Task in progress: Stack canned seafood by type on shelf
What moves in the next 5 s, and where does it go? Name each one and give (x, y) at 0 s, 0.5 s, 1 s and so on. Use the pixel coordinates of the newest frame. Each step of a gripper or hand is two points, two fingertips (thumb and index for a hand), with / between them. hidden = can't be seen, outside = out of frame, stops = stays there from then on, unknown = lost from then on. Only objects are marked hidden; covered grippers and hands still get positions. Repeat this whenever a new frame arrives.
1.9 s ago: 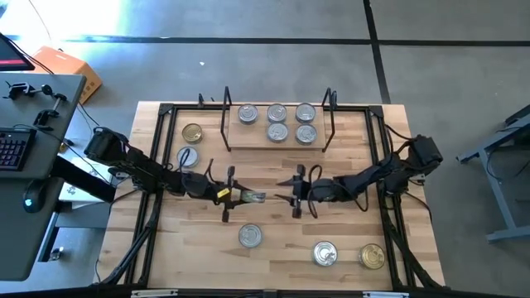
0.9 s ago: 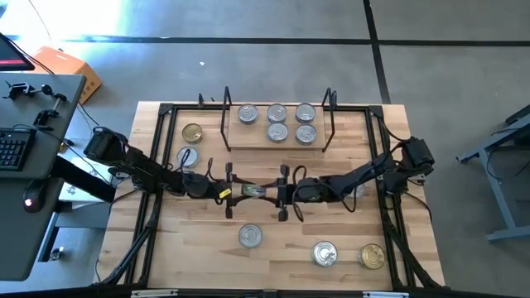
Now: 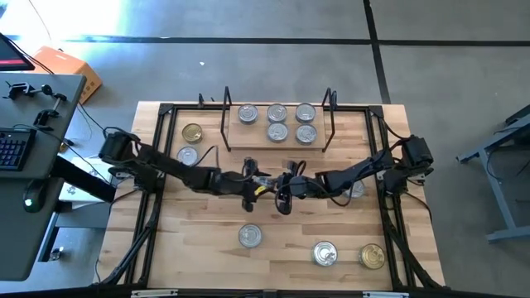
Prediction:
silver can with green label: (264, 183) (261, 181) (251, 167) (247, 142) (245, 136) stops
robot's left gripper: (271, 176)/(270, 189) (271, 183)/(270, 189) (258, 158)/(258, 163) (253, 133)/(253, 139) (255, 135)/(254, 147) (252, 128)/(252, 141) (248, 131)/(253, 144) (245, 153)/(247, 161) (250, 171)/(252, 178) (253, 176)/(255, 182) (254, 175)/(256, 182)
robot's right gripper: (269, 189)/(271, 182) (271, 191)/(272, 183) (276, 188)/(280, 177) (276, 188)/(280, 177) (276, 188)/(280, 177) (276, 188)/(280, 178) (280, 187)/(284, 177) (303, 195)/(306, 182) (306, 200)/(309, 187) (321, 197)/(323, 187) (352, 185)/(355, 182)

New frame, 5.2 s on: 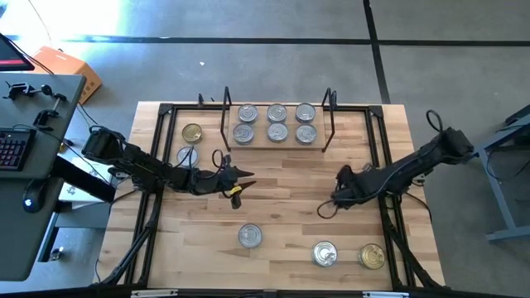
silver can with blue label: hidden (296, 202) (292, 204) (292, 203) (291, 198) (292, 197) (292, 198) (290, 197) (283, 161) (276, 115) (275, 108)
robot's left gripper: (254, 175)/(256, 181) (256, 182)/(257, 189) (278, 202)/(275, 208) (285, 208)/(281, 211) (284, 205)/(284, 205) (288, 203)/(288, 203) (291, 201)/(291, 201) (279, 193)/(279, 193) (258, 190)/(258, 190) (246, 193)/(246, 193) (245, 194)/(245, 194)
robot's right gripper: (351, 186)/(353, 184) (296, 187)/(296, 187) (304, 195)/(306, 187) (307, 199)/(310, 191) (307, 206)/(309, 198) (300, 211)/(299, 199) (296, 202)/(297, 190) (293, 199)/(294, 193) (291, 165)/(291, 159) (274, 109)/(275, 103) (278, 111)/(278, 105)

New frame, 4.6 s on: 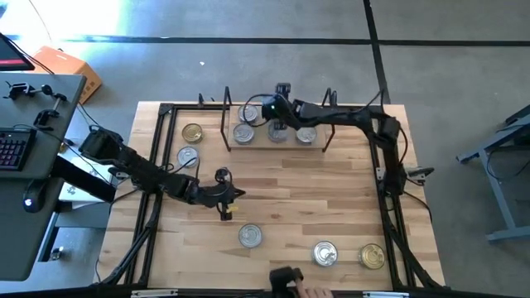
human hand on the right: (288, 286)/(297, 279) (291, 289)/(300, 281) (293, 292)/(303, 283) (297, 294)/(306, 285) (298, 295)/(307, 288) (298, 296)/(307, 288) outside outside outside outside outside
robot's left gripper: (245, 193)/(245, 193) (245, 193)/(245, 193) (245, 193)/(245, 193) (245, 193)/(245, 193) (245, 193)/(245, 193) (245, 194)/(245, 194) (245, 194)/(245, 194) (246, 193)/(246, 193) (254, 187)/(254, 187) stops
robot's right gripper: (275, 105)/(275, 99) (279, 111)/(279, 106) (280, 114)/(281, 104) (286, 118)/(286, 108) (288, 118)/(287, 108) (286, 121)/(285, 110) (278, 160)/(278, 149) (304, 202)/(305, 194) (327, 233)/(329, 225) (366, 248)/(366, 247) (369, 251)/(369, 251)

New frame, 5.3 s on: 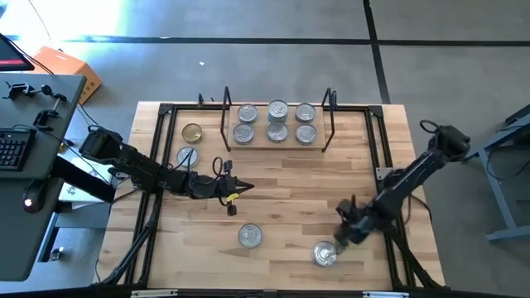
wide gold can: (345, 233) (304, 193) (287, 191) (264, 187) (257, 186) (260, 182) (260, 181) (259, 181) (262, 181) (261, 183) (260, 186)
passer-by's hand: outside outside (468, 141)/(455, 137) (436, 126)/(436, 129) (386, 72)/(386, 80) outside outside outside outside outside outside
robot's left gripper: (254, 186)/(254, 186) (254, 188)/(254, 188) (262, 201)/(262, 201) (259, 200)/(258, 204) (257, 194)/(257, 197) (260, 191)/(260, 191) (261, 191)/(261, 191) (265, 191)/(264, 194) (267, 176)/(266, 189) (265, 176)/(264, 183) (258, 175)/(258, 182)
robot's right gripper: (342, 228)/(342, 228) (312, 192)/(312, 192) (300, 194)/(300, 194) (277, 188)/(277, 188) (275, 195)/(275, 195) (268, 197)/(267, 187) (270, 193)/(268, 182) (266, 190)/(267, 184) (266, 184)/(267, 178) (264, 185)/(265, 178) (276, 192)/(278, 179)

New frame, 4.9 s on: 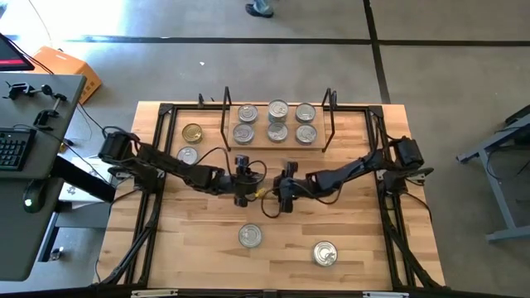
wide gold can: (259, 186) (265, 188) (267, 190) (268, 191) (268, 189) (258, 176) (250, 135) hidden hidden hidden hidden
robot's left gripper: (258, 174)/(258, 181) (265, 181)/(265, 188) (267, 184)/(267, 192) (270, 178)/(270, 193) (269, 178)/(268, 189) (261, 172)/(261, 179) (252, 116)/(254, 123) (247, 101)/(248, 107) (250, 106)/(250, 116) (251, 110)/(252, 121) (250, 110)/(251, 123)
robot's right gripper: (274, 192)/(275, 179) (276, 193)/(280, 180) (264, 198)/(265, 187) (267, 193)/(268, 187) (267, 192)/(268, 185) (273, 192)/(276, 181) (280, 185)/(284, 175) stops

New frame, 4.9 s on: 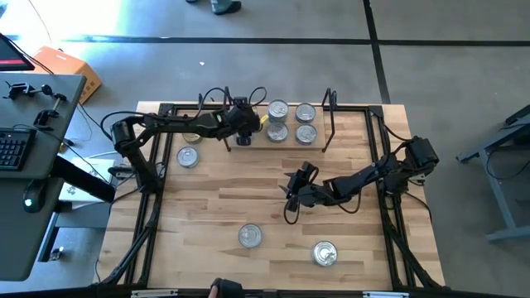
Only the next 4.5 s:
silver pull-tab can: (188, 157) (188, 157) (188, 157) (188, 157) (188, 157) (188, 157) (196, 154) (226, 173) (243, 183) (251, 184)
robot's left gripper: (251, 111)/(252, 123) (248, 105)/(250, 119) (257, 112)/(260, 127) (219, 147)/(225, 158) (202, 170)/(210, 178) (185, 161)/(195, 164) (202, 161)/(208, 164) (230, 188)/(229, 195) (242, 189)/(240, 194) (257, 193)/(257, 193)
robot's right gripper: (280, 185)/(284, 174) (280, 185)/(284, 174) (280, 184)/(284, 174) (279, 186)/(284, 175) (297, 173)/(303, 164) (302, 165)/(309, 156) (293, 174)/(299, 165) (291, 174)/(297, 165) (283, 182)/(287, 172) (279, 192)/(278, 180)

